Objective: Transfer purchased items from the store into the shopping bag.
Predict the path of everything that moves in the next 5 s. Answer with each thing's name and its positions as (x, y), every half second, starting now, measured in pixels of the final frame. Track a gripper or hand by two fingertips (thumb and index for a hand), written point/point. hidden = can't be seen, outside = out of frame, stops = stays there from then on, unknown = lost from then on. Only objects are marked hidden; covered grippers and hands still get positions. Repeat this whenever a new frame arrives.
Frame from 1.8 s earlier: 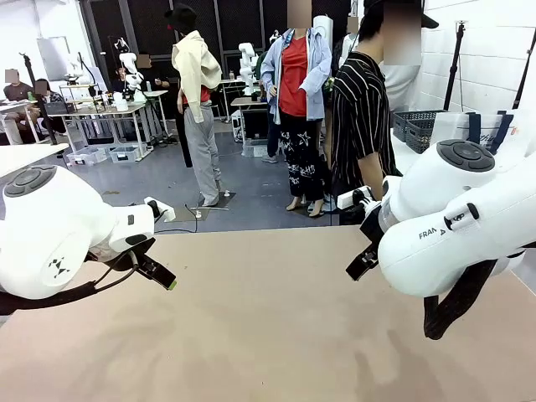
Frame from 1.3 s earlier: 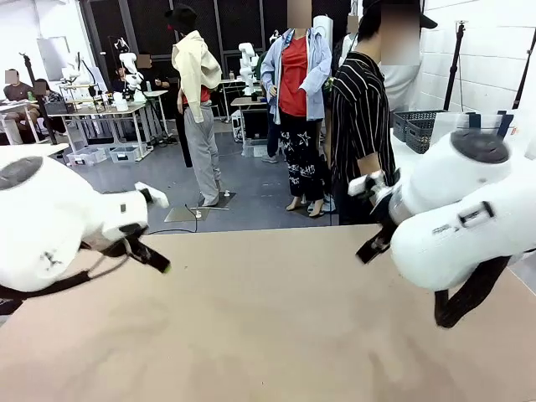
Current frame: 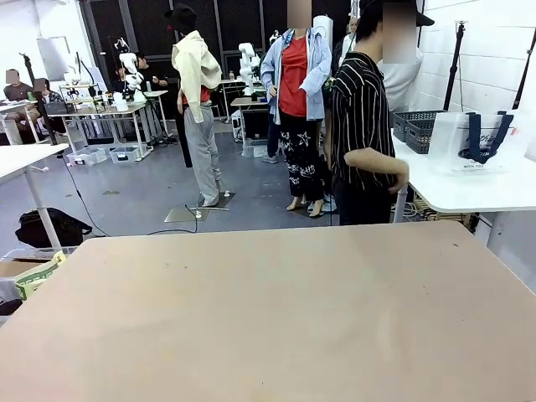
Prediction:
translucent white shopping bag with navy handles: (474, 143) (474, 143) (474, 142) (455, 129) (436, 120) (395, 124) (339, 135) (304, 162) (275, 184) (268, 246) (266, 262)
hand on the left: (397, 185)/(390, 192) (441, 133)/(453, 136) (437, 148)/(451, 152) (416, 136)/(429, 137) (393, 126)/(405, 126) (347, 130)/(359, 130) (301, 136)/(309, 136) (283, 150)/(281, 154) (261, 164)/(256, 172) (273, 213)/(258, 219) (269, 210)/(253, 219)
hand on the right: outside outside outside outside outside (359, 202)/(363, 209) (346, 206)/(350, 213) (349, 221)/(355, 228) (346, 227)/(352, 235) (342, 226)/(348, 235) (338, 227)/(344, 236)

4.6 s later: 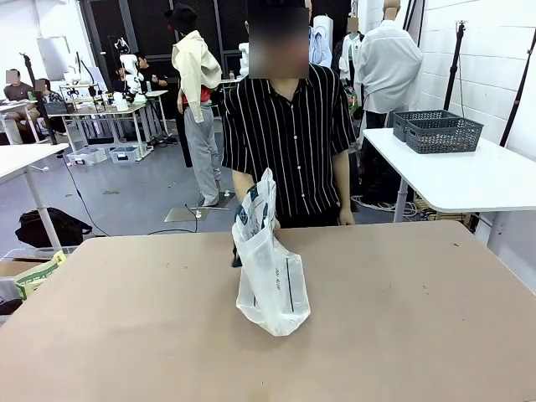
hand on the left: (277, 224)/(260, 229) (267, 206)/(251, 217) (246, 214)/(239, 225) (239, 217)/(235, 229) (237, 218)/(233, 230) (255, 221)/(250, 233) (309, 228)/(305, 240) (363, 201)/(359, 211) (405, 152)/(403, 161) (431, 134)/(436, 137) (447, 125)/(462, 130)
hand on the right: (341, 226)/(347, 234) (338, 228)/(343, 236) (333, 229)/(339, 237) (332, 229)/(338, 237) (333, 224)/(338, 232) (336, 216)/(338, 224) outside outside outside outside outside
robot's left gripper: outside outside outside outside (102, 171)/(73, 170) (107, 167)/(79, 171) (215, 164)/(193, 171) (220, 187)/(198, 193) (232, 186)/(210, 191) (250, 193)/(229, 196) (250, 194)/(229, 198)
robot's right gripper: outside outside outside outside (505, 161)/(466, 158) (484, 170)/(447, 165) (345, 183)/(313, 177) (327, 192)/(295, 189) (316, 196)/(284, 194) (272, 208)/(239, 209) (266, 219)/(232, 222)

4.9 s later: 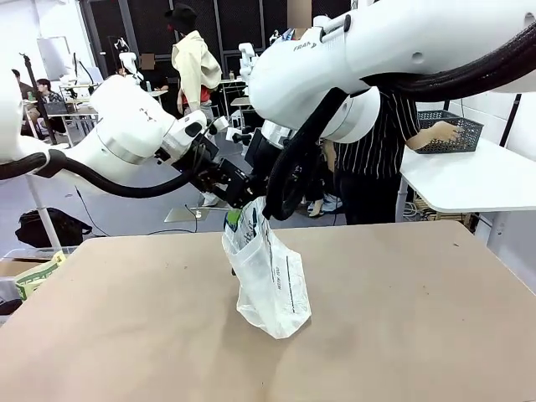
translucent white shopping bag with navy handles: (265, 263) (265, 263) (265, 263) (262, 261) (249, 253) (232, 244) (228, 247) (238, 255) (239, 258) stops
dark gray plastic basket: (444, 135) (439, 137) (429, 141) (424, 142) (419, 141) (402, 146) (356, 162) (334, 174) (346, 190) (350, 210) (353, 232)
brown spiral notebook: hidden hidden hidden hidden hidden hidden (352, 166) (329, 176) (339, 188) (342, 207) (342, 230)
white tube: hidden hidden hidden hidden hidden hidden hidden hidden hidden (355, 232) (358, 245)
hand on the left: (450, 124)/(463, 129) (437, 127)/(456, 134) (427, 131)/(443, 141) (417, 129)/(434, 141) (400, 126)/(416, 139) (374, 135)/(387, 146) (304, 151)/(314, 162) (284, 157)/(292, 170) (301, 171)/(302, 187) (307, 194)/(305, 212) (307, 218)/(305, 239)
hand on the right: outside outside outside outside outside outside outside (361, 145)/(363, 155) (372, 154)/(379, 169) (374, 167)/(382, 182) (374, 187)/(382, 201)
robot's left gripper: (249, 194)/(228, 198) (253, 198)/(234, 202) (251, 203)/(241, 205) (245, 206)/(245, 206) (222, 203)/(222, 203) (176, 205)/(175, 205) (160, 215)/(160, 215) (194, 209)/(193, 209) (199, 211)/(198, 211) stops
robot's right gripper: (265, 218)/(231, 221) (275, 220)/(240, 225) (268, 224)/(249, 227) (265, 226)/(264, 226) (286, 227)/(286, 228) (300, 230)/(299, 231) (307, 225)/(306, 226) (293, 231)/(292, 232) (288, 233)/(287, 234) stops

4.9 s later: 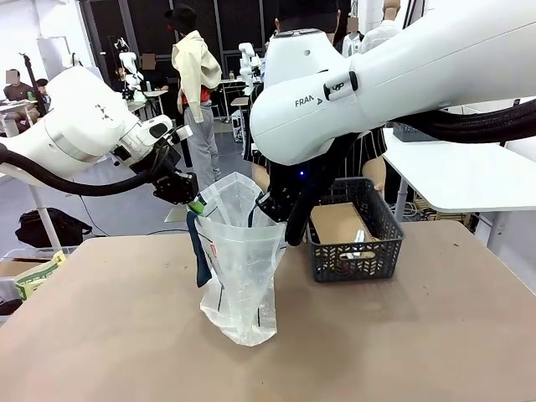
brown spiral notebook: (342, 229) (342, 235) (343, 239) (343, 239) (343, 239) (343, 239) (343, 239) (344, 227) (335, 203) (289, 157) (247, 132)
white tube: (358, 244) (361, 249) (363, 252) (363, 252) (363, 252) (363, 252) (363, 252) (372, 250) (381, 247) stops
hand on the left: (307, 217)/(305, 237) (307, 225)/(307, 245) (307, 229)/(308, 250) (307, 228)/(308, 249) (307, 221)/(307, 240) (308, 214)/(307, 231) (346, 231)/(340, 238) (340, 218)/(333, 229) (324, 188)/(325, 202) (280, 143)/(290, 151) (237, 114)/(246, 122)
hand on the right: (374, 186)/(382, 200) (377, 193)/(385, 205) (379, 198)/(386, 208) stops

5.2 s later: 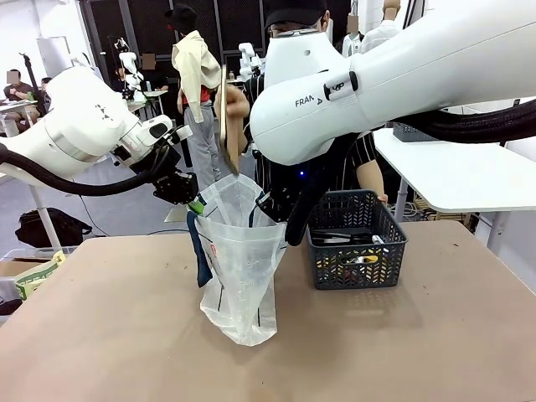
brown spiral notebook: (229, 122) (232, 220) (243, 253) (246, 256) stops
small yellow package: (338, 262) (338, 262) (338, 262) (338, 262) (338, 258) (342, 231) (348, 189) hidden hidden (233, 254) (238, 270)
hand on the left: (219, 102)/(229, 110) (221, 185)/(229, 186) (275, 184)/(283, 195) (349, 240)/(343, 248) (350, 254)/(345, 262) (349, 229)/(344, 240) (342, 177)/(341, 187) (283, 140)/(289, 144) (262, 177)/(250, 184) (241, 213)/(212, 224) (298, 209)/(289, 217)

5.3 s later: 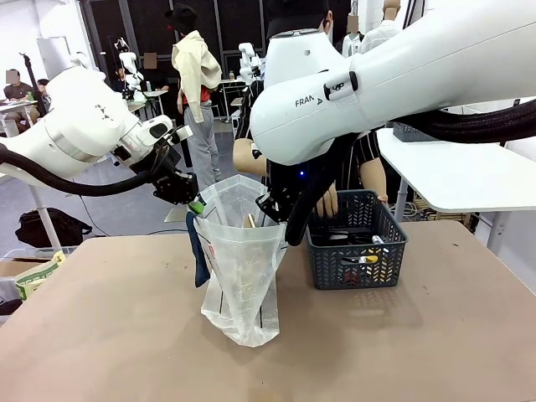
black packaged item: (342, 239) (342, 239) (342, 239) (343, 237) (334, 187) (288, 138) (240, 143) (234, 215) (240, 272) (240, 276) (240, 280)
hand on the left: (332, 206)/(336, 213) (348, 238)/(340, 244) (350, 240)/(338, 244) (353, 236)/(340, 243) (335, 182)/(326, 193) (285, 128)/(284, 126) (246, 146)/(242, 147) (242, 194)/(231, 204) (265, 220)/(253, 233) (315, 232)/(305, 247) (364, 244)/(357, 262)

